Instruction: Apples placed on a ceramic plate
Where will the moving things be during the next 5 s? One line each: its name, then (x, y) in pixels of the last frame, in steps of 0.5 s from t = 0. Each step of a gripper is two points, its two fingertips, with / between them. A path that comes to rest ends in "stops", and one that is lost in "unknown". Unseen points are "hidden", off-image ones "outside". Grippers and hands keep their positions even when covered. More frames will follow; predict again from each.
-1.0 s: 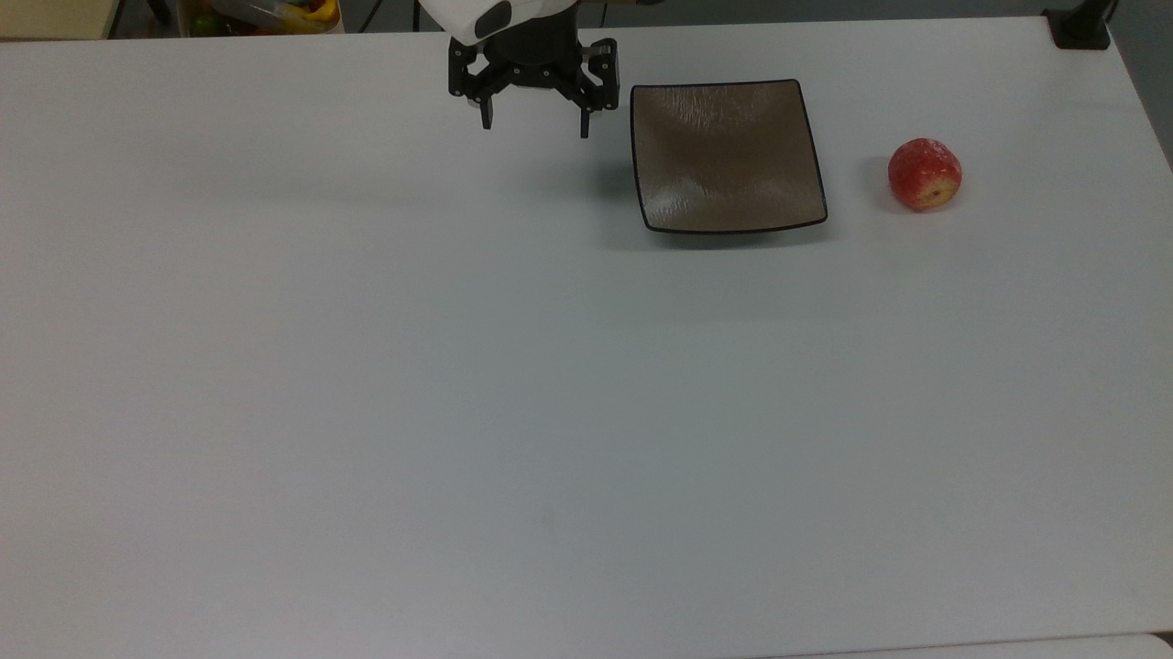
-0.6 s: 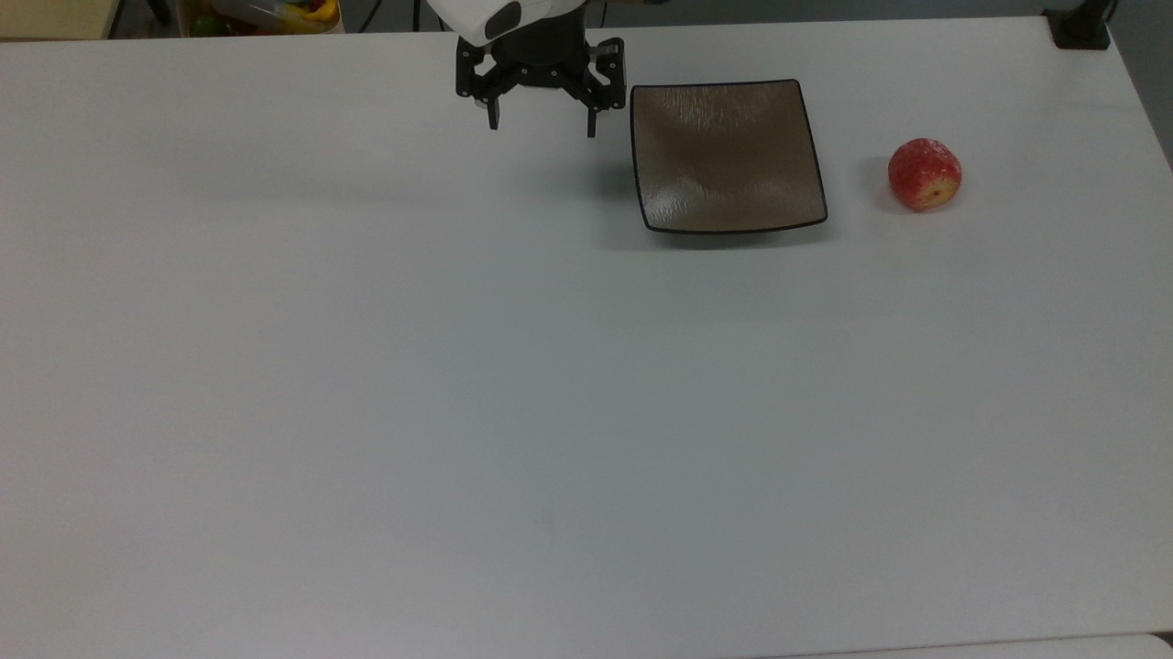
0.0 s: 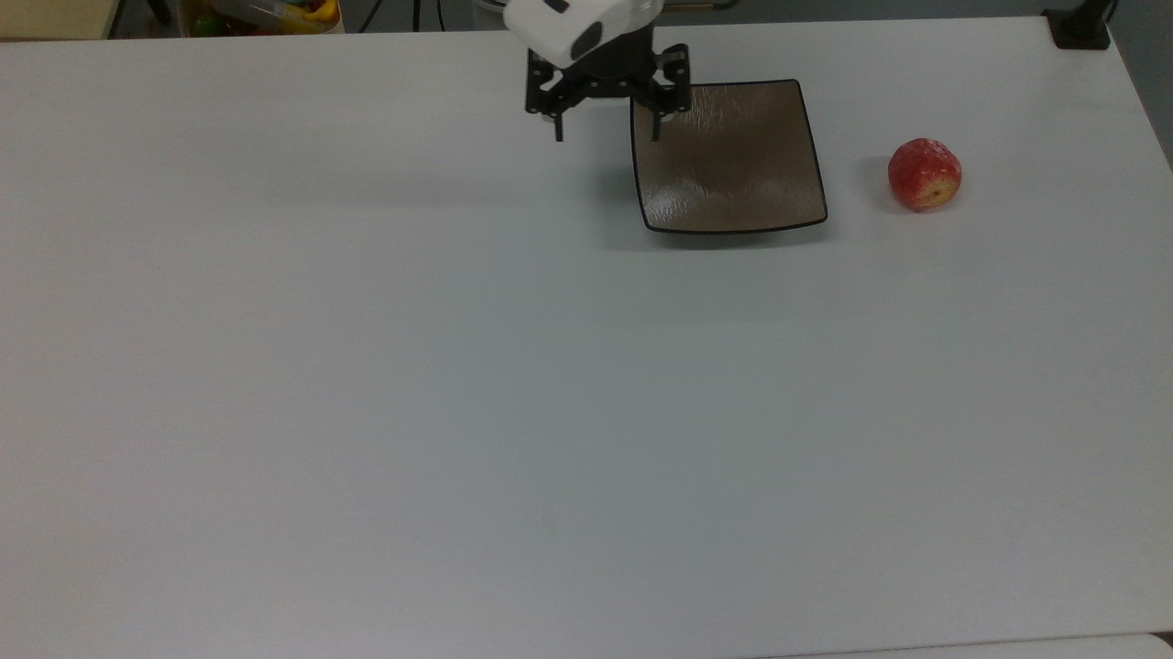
red apple: (924, 174) (924, 174) (924, 174) (924, 174) (924, 174) (924, 174) (925, 176) (935, 167) (897, 159) (812, 176) (682, 141)
gripper: (565, 138)/(652, 136) (724, 123)/(811, 114) (843, 124)/(922, 108) (871, 148)/(944, 134) (903, 150)/(974, 132) (896, 178)/(965, 161) (908, 185)/(958, 173) (929, 171)/(983, 159) (863, 162)/(923, 155) (795, 180)/(855, 177) (785, 174)/(864, 170)

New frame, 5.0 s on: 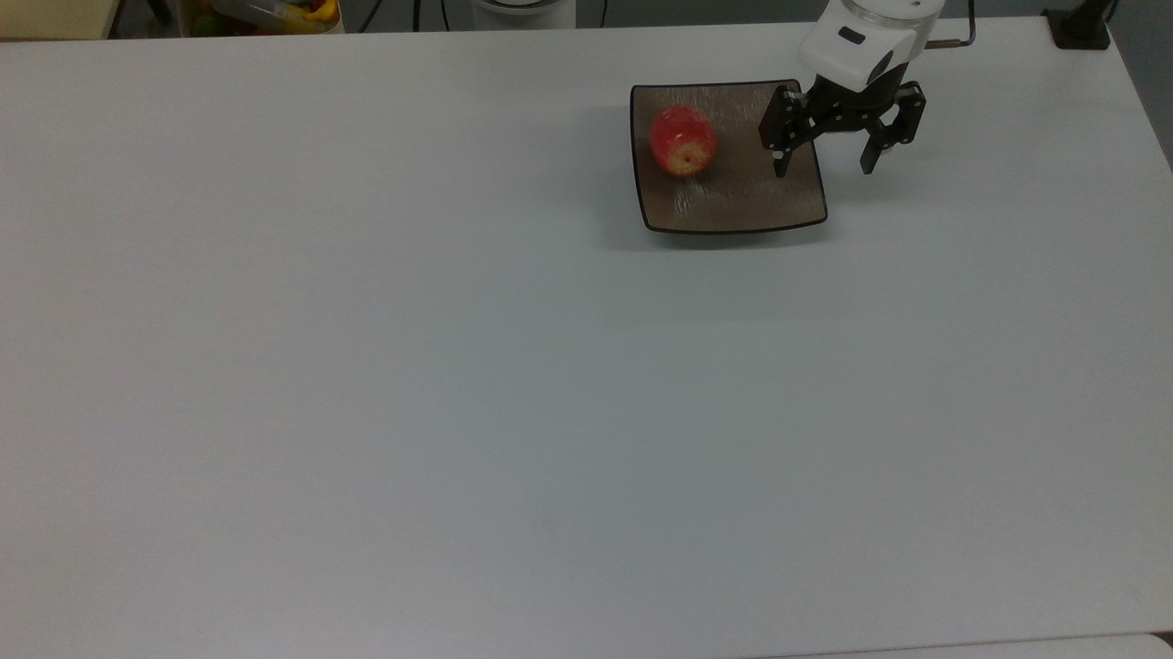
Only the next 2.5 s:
red apple: (682, 141) (710, 157) stops
gripper: (785, 174)/(864, 170) (731, 130)/(814, 131) (562, 87)/(656, 88) (469, 108)/(560, 116) (462, 115)/(553, 124) (466, 118)/(558, 122)

